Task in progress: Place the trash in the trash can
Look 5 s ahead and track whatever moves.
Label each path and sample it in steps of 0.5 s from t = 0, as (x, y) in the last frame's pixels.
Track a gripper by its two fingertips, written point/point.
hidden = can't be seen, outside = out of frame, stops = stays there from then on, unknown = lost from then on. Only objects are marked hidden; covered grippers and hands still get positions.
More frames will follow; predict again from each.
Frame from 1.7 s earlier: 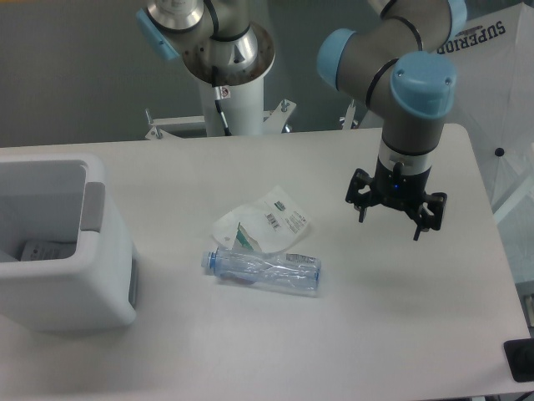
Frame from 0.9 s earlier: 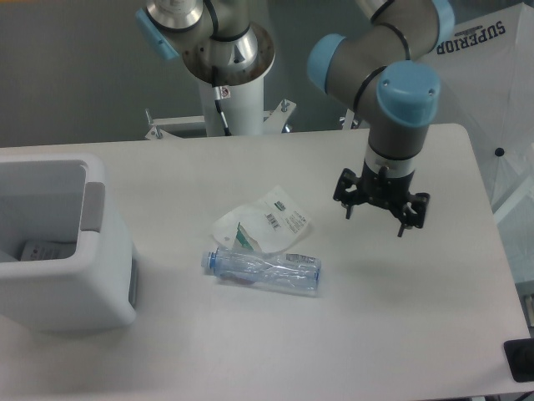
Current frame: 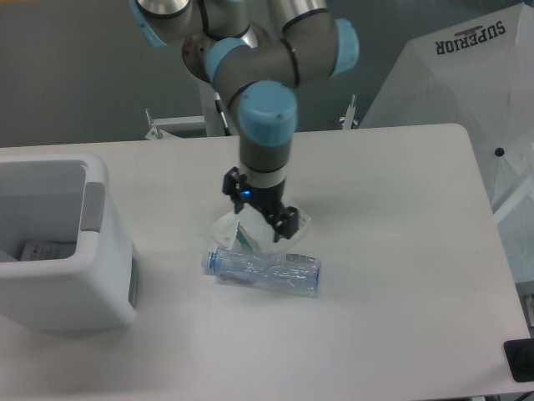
white plastic wrapper: (262, 223) (262, 223) (264, 223) (265, 221) (250, 206) (217, 181) (173, 180) (123, 186) (69, 187) (35, 201) (45, 231)
gripper: (272, 237)/(237, 210) (246, 240)/(213, 213) (236, 234)/(223, 224) (229, 227)/(229, 227) (223, 199)/(223, 199) (183, 154)/(183, 154) (150, 139)/(150, 139) (75, 120)/(75, 120) outside outside (14, 176)/outside

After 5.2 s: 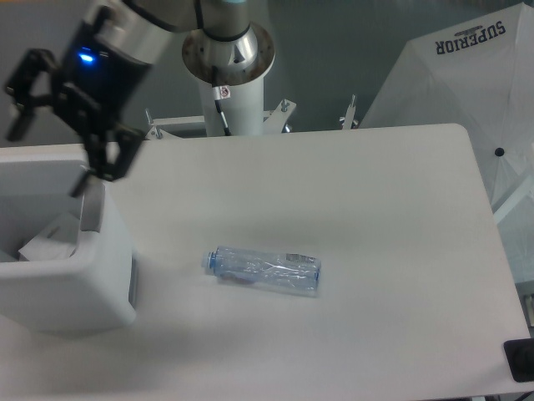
clear plastic bottle: (264, 271) (264, 271) (264, 271) (264, 271) (264, 271) (264, 271) (264, 271) (268, 272) (267, 272) (273, 279) (251, 294)
gripper: (72, 191)/(13, 140) (216, 235)/(154, 198) (254, 259)/(207, 227) (246, 259)/(214, 224) (239, 264)/(214, 228) (240, 278)/(220, 243) (231, 281)/(213, 246) (242, 298)/(224, 263) (242, 299)/(229, 278) (249, 307)/(238, 290) (265, 333)/(245, 318)

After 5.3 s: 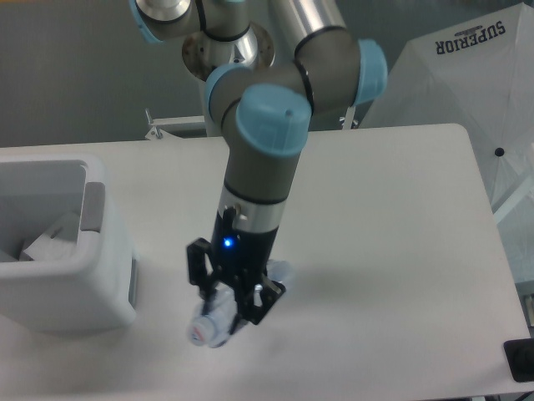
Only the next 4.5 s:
white plastic wrapper: (52, 241) (52, 241) (52, 241) (52, 241) (52, 241) hidden hidden (65, 247) stops
clear plastic bottle: (239, 302) (164, 280) (90, 236) (30, 200) (25, 211) (36, 240) (41, 246) (47, 251) stops
gripper: (238, 328)/(214, 313) (156, 307)/(129, 285) (69, 230)/(43, 199) outside outside outside (90, 241)/(46, 182) (286, 255)/(229, 212) (394, 262)/(337, 234) (425, 250)/(369, 235)

